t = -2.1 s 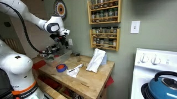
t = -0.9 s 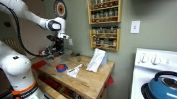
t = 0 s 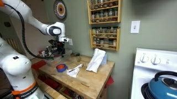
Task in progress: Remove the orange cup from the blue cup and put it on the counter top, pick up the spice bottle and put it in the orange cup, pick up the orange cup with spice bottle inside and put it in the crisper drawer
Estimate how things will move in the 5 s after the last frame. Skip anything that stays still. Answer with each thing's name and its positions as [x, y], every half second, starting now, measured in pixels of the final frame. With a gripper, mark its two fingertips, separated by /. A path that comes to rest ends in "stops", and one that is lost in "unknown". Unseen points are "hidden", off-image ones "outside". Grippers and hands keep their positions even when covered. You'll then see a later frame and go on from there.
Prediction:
orange cup: [61, 68] [61, 68] [61, 68] [61, 68] [61, 68] [62, 64] [64, 59] [69, 60] [71, 62] stops
gripper: [63, 57]/[60, 55] [63, 63]/[60, 60] [62, 66]/[61, 63] [61, 66]/[61, 65] [61, 66]/[61, 66] [60, 63]/[60, 63] [63, 56]/[63, 56] [68, 58]/[68, 58] [70, 60]/[70, 60] [72, 56]/[70, 55] [74, 53]/[70, 51]

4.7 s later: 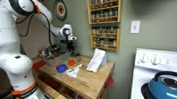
glass spice bottle: [78, 58] [78, 58] [78, 58] [78, 58] [78, 58] [78, 58] [79, 58] [76, 56] [74, 55] [72, 57] [72, 59]
gripper: [73, 53]/[70, 52] [75, 53]/[71, 51] [79, 54]/[75, 53] [79, 57]/[76, 55] [79, 58]/[76, 56] [79, 58]/[77, 56] [79, 58]/[77, 57] [78, 54]/[76, 53] [74, 55]/[72, 54] [72, 58]/[70, 57] [73, 59]/[71, 58]

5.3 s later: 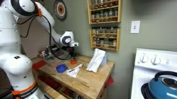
gripper: [75, 59]/[72, 58] [77, 58]/[74, 56] [78, 53]/[74, 51] [81, 55]/[78, 52] [82, 61]/[81, 57] [79, 63]/[80, 60] [75, 62]/[78, 59] [74, 60]/[78, 57] [74, 60]/[78, 58] [74, 61]/[77, 58] [74, 61]/[77, 58]

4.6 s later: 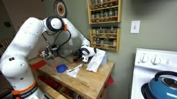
orange cup: [76, 60] [76, 60] [74, 56] [72, 53] [69, 51] [66, 49] [62, 50] [59, 53] [58, 55] [57, 56] [58, 57]
glass spice bottle: [75, 58] [75, 58] [74, 53] [71, 51] [69, 49] [66, 47] [62, 48] [59, 50] [58, 52] [57, 54] [57, 55]
gripper: [74, 61]/[77, 58] [74, 60]/[76, 58] [73, 57]/[75, 54] [69, 51]/[71, 49] [66, 50]/[68, 48] [65, 50]/[67, 48] [60, 49]/[63, 48] [59, 53]/[62, 51] [59, 55]/[62, 53] [59, 55]/[62, 54] [60, 54]/[64, 53]

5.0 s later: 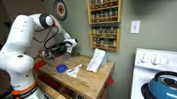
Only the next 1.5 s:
gripper: [60, 54]/[64, 53] [62, 51]/[65, 49] [63, 50]/[65, 47] [64, 50]/[64, 47]

